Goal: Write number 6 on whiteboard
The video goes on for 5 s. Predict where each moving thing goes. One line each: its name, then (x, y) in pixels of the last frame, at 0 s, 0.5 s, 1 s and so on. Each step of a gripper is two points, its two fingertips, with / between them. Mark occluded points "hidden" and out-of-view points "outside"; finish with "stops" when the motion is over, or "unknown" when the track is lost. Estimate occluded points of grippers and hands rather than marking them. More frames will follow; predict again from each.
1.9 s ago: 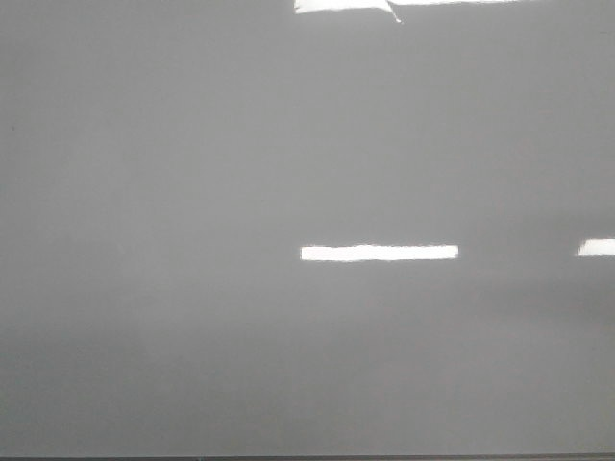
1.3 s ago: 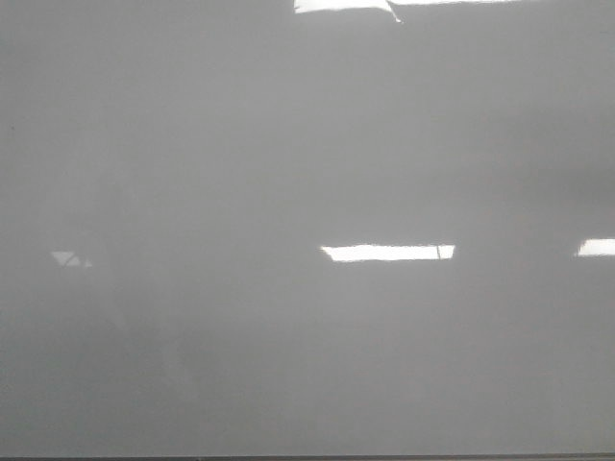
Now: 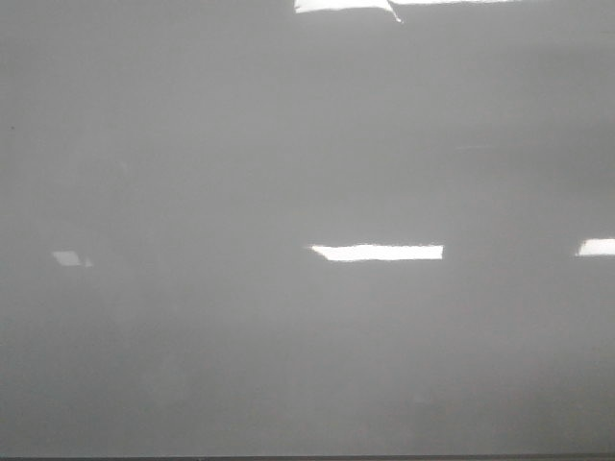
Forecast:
whiteboard marker with taped red piece: hidden hidden hidden hidden hidden hidden hidden (133, 104) (256, 124) (290, 134) (289, 137)
left gripper: outside outside outside (13, 144)/(17, 130) outside outside outside (92, 165)/(103, 144) (193, 206)/(210, 181) (223, 223)/(242, 195) (221, 227)/(241, 197)
right gripper: outside outside outside outside outside outside outside outside (529, 73)/(481, 61) (437, 80)/(395, 76) (402, 131)/(367, 100)

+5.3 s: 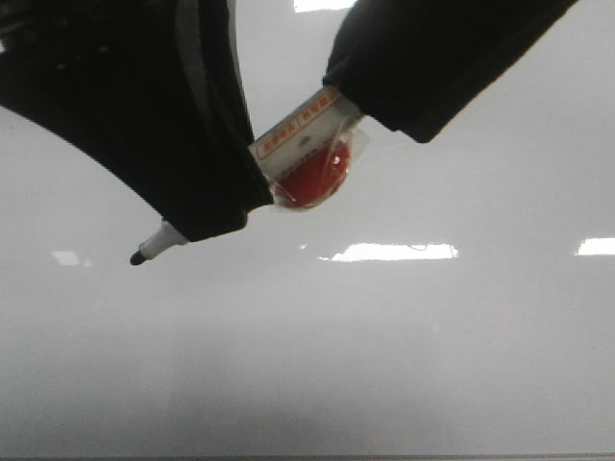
whiteboard marker with taped red piece: (287, 141) (485, 59) (502, 2) (470, 14) (448, 66) (426, 118) (454, 77) (481, 24) (468, 29) (452, 30) (408, 43)
left gripper: (219, 232)/(240, 200) (31, 98)/(60, 69) outside outside outside outside outside outside (350, 143)/(369, 100) (401, 165)/(418, 120) (346, 162)/(363, 125)
right gripper: (402, 129)/(367, 100) (581, 56)/(548, 34) outside (528, 18)/(524, 10) (498, 66)/(491, 54) (467, 114)/(459, 99) (525, 69)/(508, 57) (595, 4)/(569, 0) (601, 0)/(572, 0) outside outside

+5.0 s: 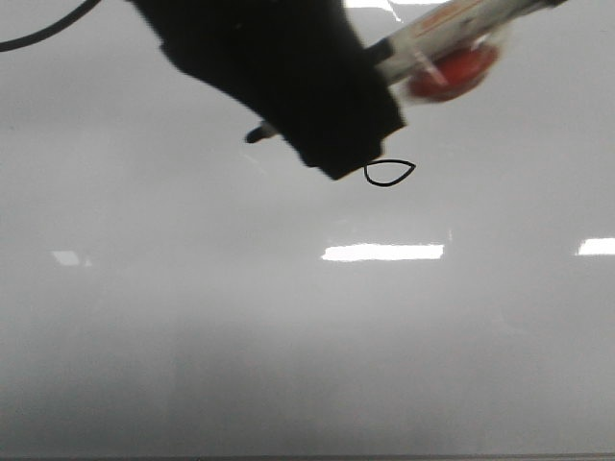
whiteboard marker with taped red piece: (422, 44) (96, 20) hidden hidden hidden hidden hidden hidden hidden hidden hidden
left gripper: (359, 165)/(377, 127) (60, 96)/(60, 77) outside outside outside outside outside outside outside outside outside

